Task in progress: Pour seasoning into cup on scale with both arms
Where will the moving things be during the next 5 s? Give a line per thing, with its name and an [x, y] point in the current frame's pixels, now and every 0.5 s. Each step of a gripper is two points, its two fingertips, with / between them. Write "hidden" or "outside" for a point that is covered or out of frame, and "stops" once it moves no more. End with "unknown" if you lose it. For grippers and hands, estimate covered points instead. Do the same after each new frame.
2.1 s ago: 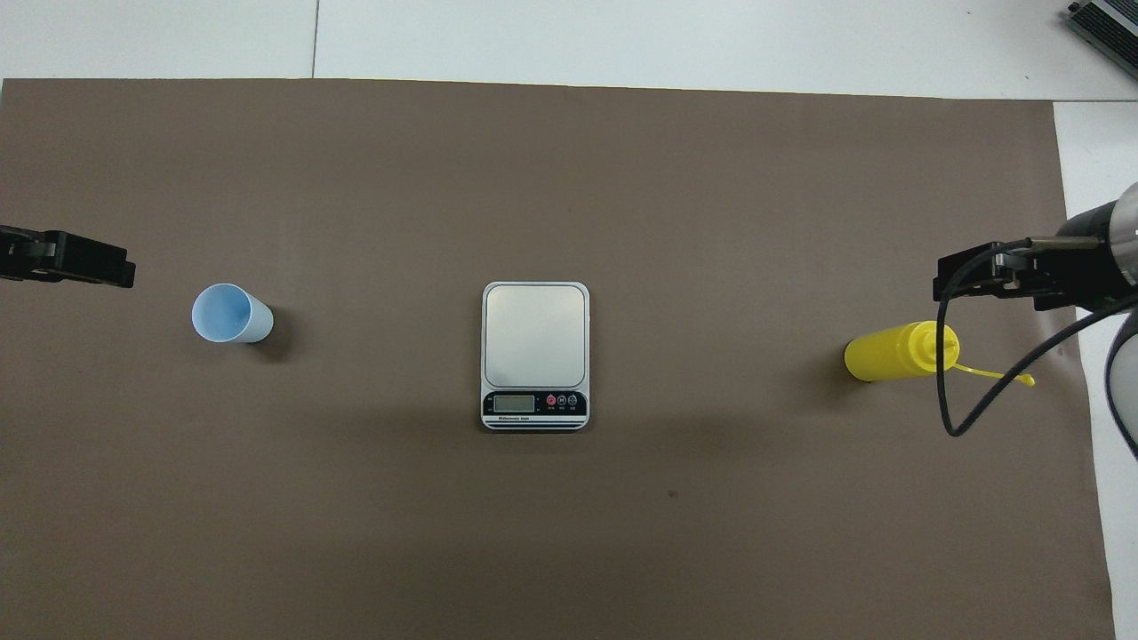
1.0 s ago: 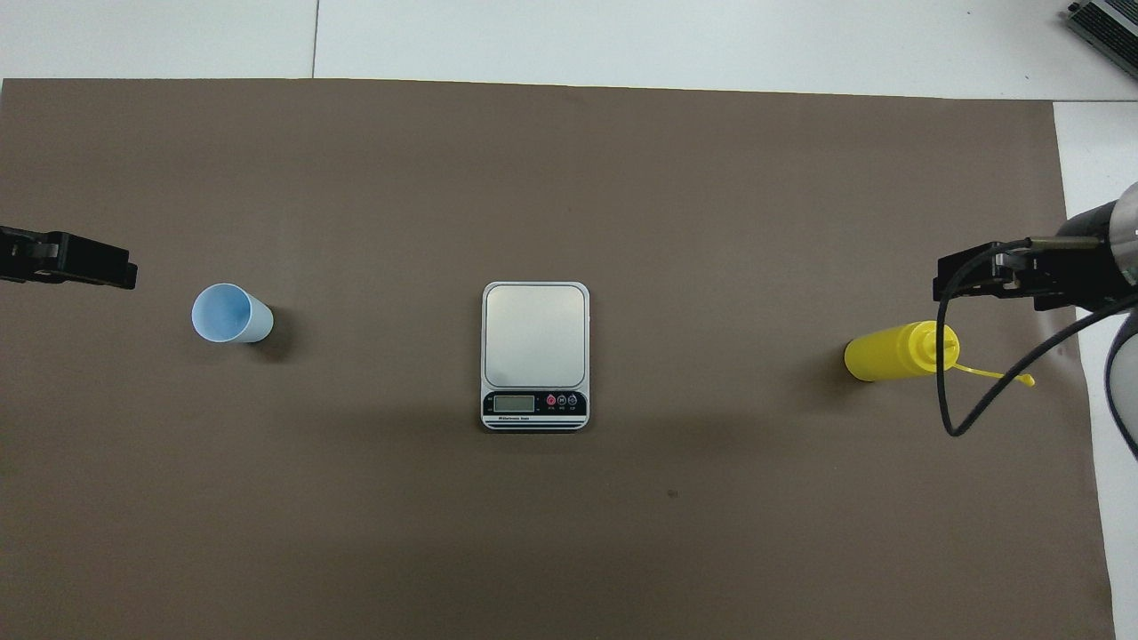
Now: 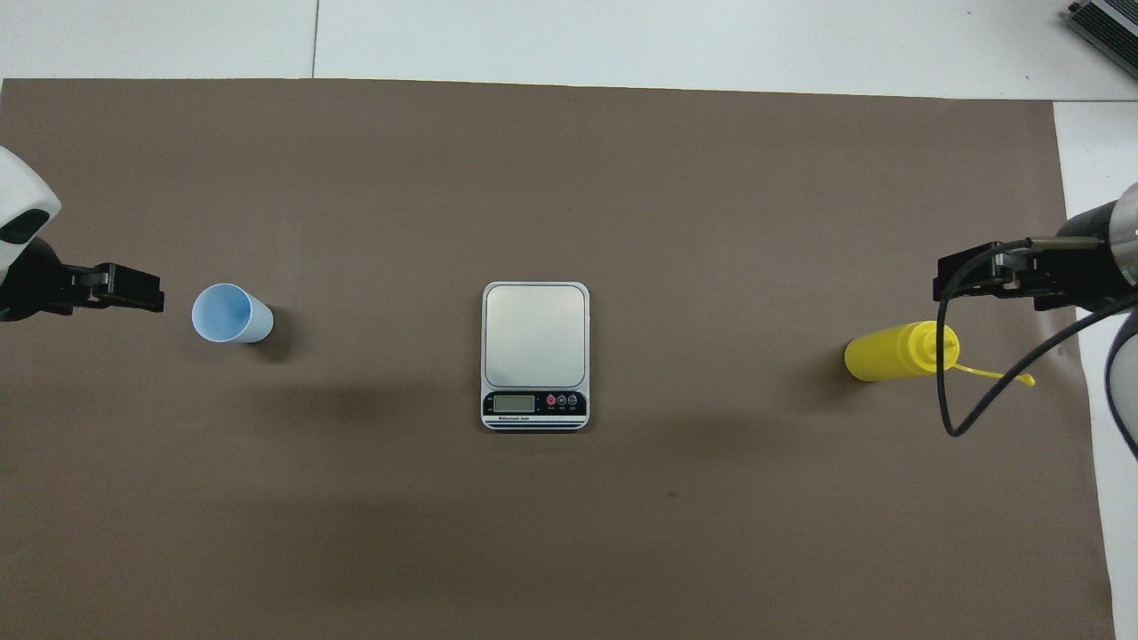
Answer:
light blue cup: [231, 315] [231, 315] [231, 315] [230, 322] [223, 326] [207, 316] [251, 323] [347, 337] [489, 324] [527, 315] [532, 311]
robot's left gripper: [164, 309]/[83, 318] [197, 304]/[126, 316] [220, 320]/[155, 337] [218, 332]/[181, 341] [201, 331]/[197, 331] [171, 318]/[168, 319] [259, 332]/[255, 333] [386, 340]/[382, 340] [465, 329]/[461, 330] [502, 321]/[499, 322] [501, 313]/[498, 313]

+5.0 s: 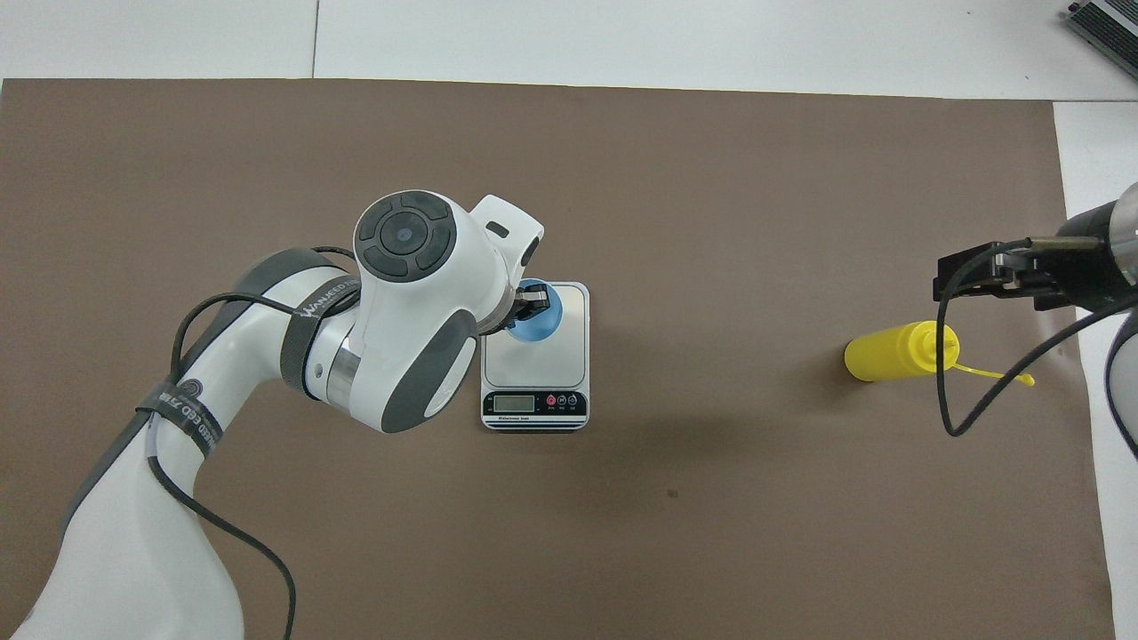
robot's left gripper: [501, 312]/[498, 313] [499, 312]/[496, 312] [500, 312]/[497, 313] [500, 315]/[497, 315] [510, 313]/[489, 318] [522, 296]/[454, 309] [436, 276]/[359, 283] [292, 274]/[208, 269] [199, 280]/[115, 272] [146, 285]/[55, 275] [131, 291]/[37, 281]
robot's right gripper: [1037, 297]/[941, 289] [1037, 297]/[941, 289] [1037, 297]/[941, 289] [1037, 297]/[941, 289] [1037, 297]/[941, 289] [1037, 297]/[941, 289] [1037, 297]/[941, 289] [1037, 297]/[941, 289] [1034, 297]/[938, 289] [1063, 292]/[975, 303] [1083, 327]/[1020, 358]

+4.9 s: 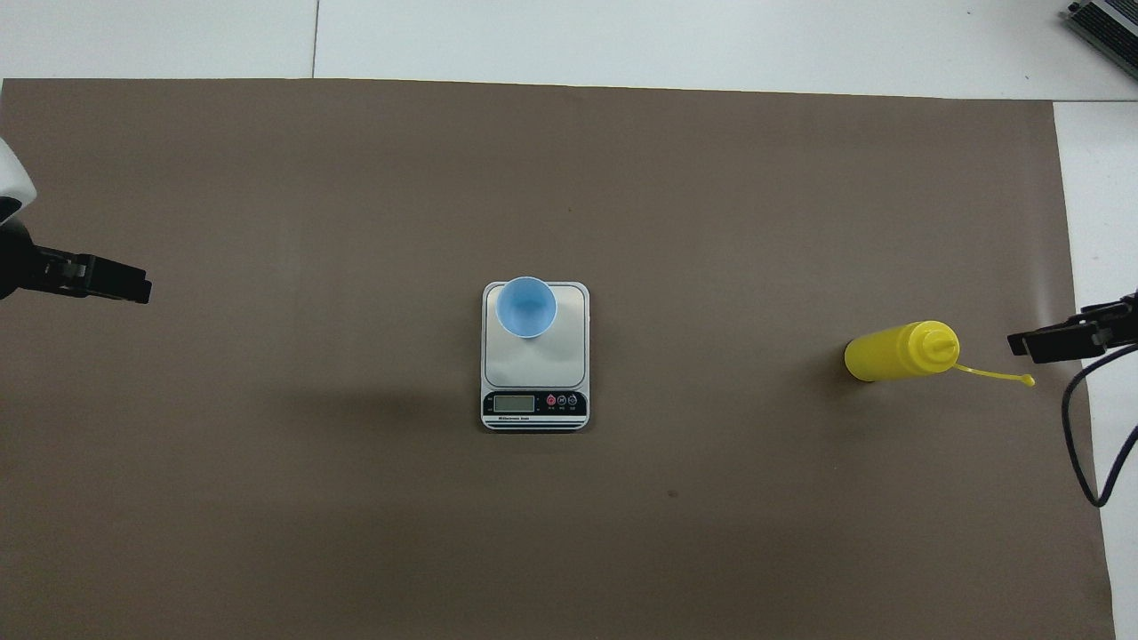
yellow squeeze bottle: [902, 350] [901, 350] [900, 349] [899, 348] [889, 343] [878, 341] [865, 336] [850, 317] [824, 292] [745, 277] [676, 275]
robot's left gripper: [135, 289]/[41, 279] [135, 293]/[39, 282] [133, 292]/[37, 281] [126, 302]/[25, 290] [122, 306]/[21, 294] stops
robot's right gripper: [1088, 315]/[1018, 341] [1034, 347]/[992, 389] [976, 342]/[944, 388] [943, 328]/[912, 375] [912, 318]/[881, 364] [879, 309]/[849, 354] [859, 304]/[830, 349] [841, 305]/[822, 335] [806, 268]/[788, 296] [728, 256]/[714, 286] [665, 254]/[653, 283]

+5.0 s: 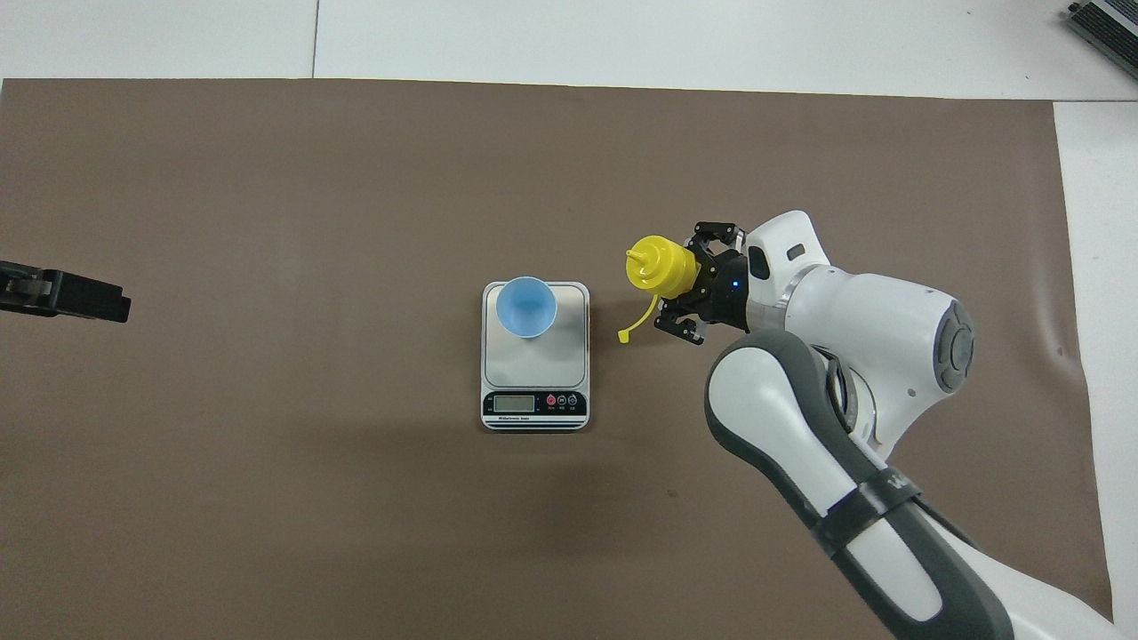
yellow squeeze bottle: [679, 276] [651, 274] [645, 269] [653, 260] [653, 265] [642, 258] [636, 267] [634, 266] [641, 256] [649, 256] [672, 277]
robot's right gripper: [669, 256]/[656, 285] [640, 251]/[631, 282] [631, 246]/[630, 277] [627, 243]/[633, 273] [624, 247]/[633, 276] [622, 240]/[633, 268] [613, 251]/[625, 279] [614, 247]/[626, 275] [621, 236]/[633, 265] [627, 235]/[635, 265] [670, 255]/[667, 287]

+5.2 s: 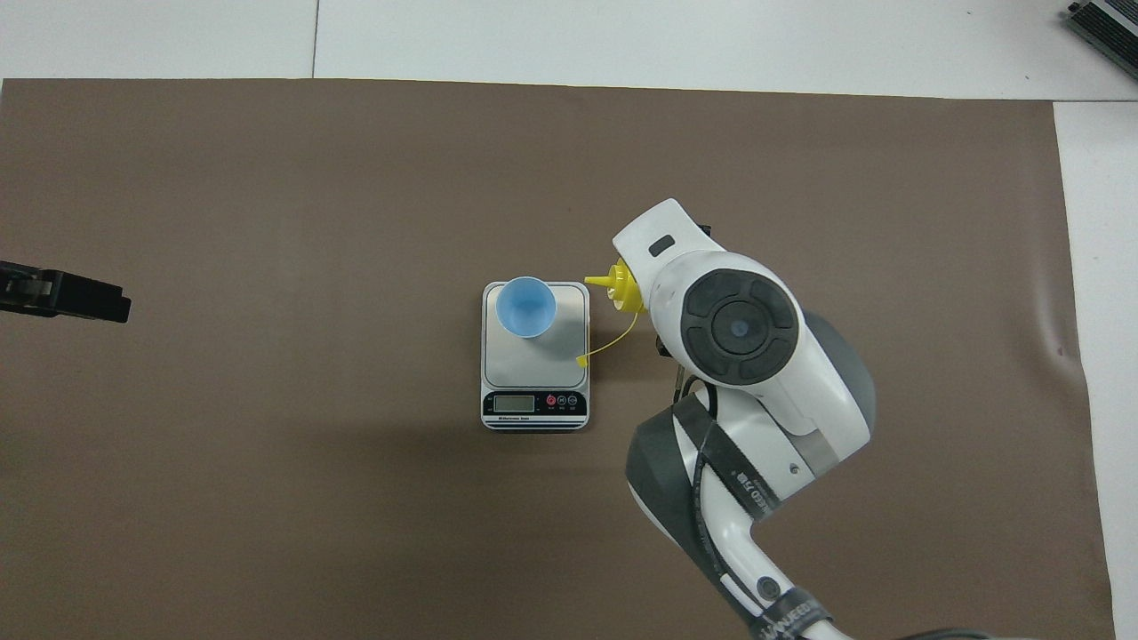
yellow squeeze bottle: [683, 286] [727, 270] [790, 253] [835, 255] [888, 284] [897, 309] [888, 322] [897, 325] [903, 330] stops
robot's right gripper: [678, 266]/[672, 299] [737, 245]/[728, 279] [802, 232]/[793, 265] [838, 248]/[827, 278] [866, 275]/[855, 304] [867, 285]/[857, 314] [860, 297]/[851, 324] [892, 282]/[869, 338] [904, 290]/[882, 349] [936, 339]/[923, 399] [1007, 342]/[1000, 407]

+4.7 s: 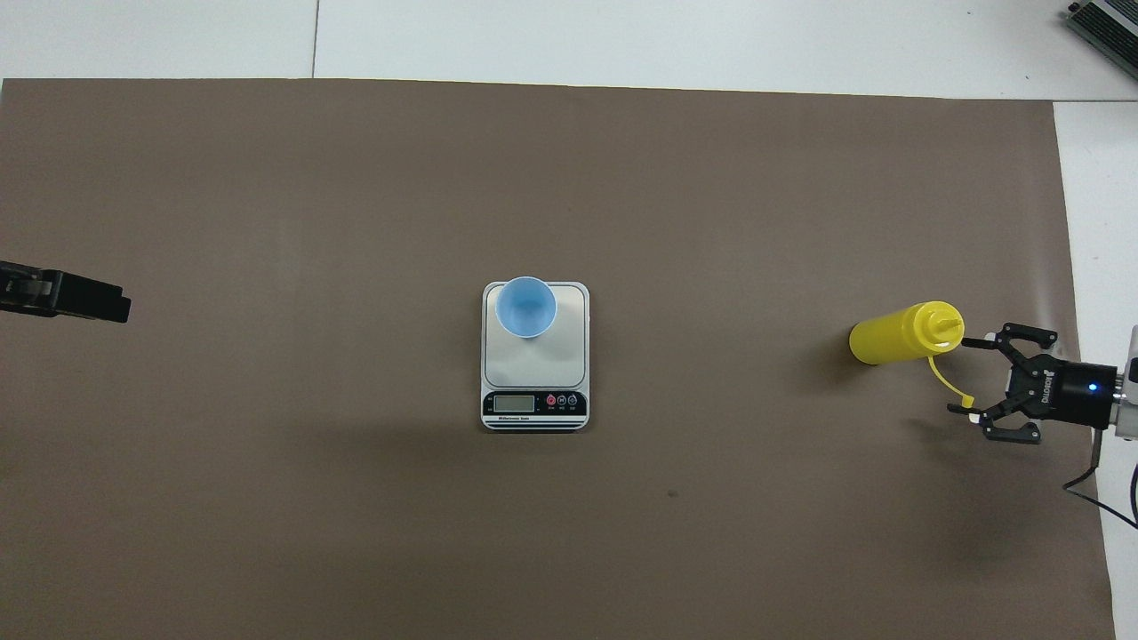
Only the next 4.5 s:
robot's right gripper: [955, 343]/[943, 403] [1028, 341]/[1022, 408] [1051, 334]/[1040, 404] [1035, 323]/[1002, 386] [983, 307]/[919, 342] [987, 295]/[898, 314] [1049, 279]/[945, 287] [1056, 290]/[952, 294] [1061, 301]/[961, 302] [1048, 303]/[950, 304]

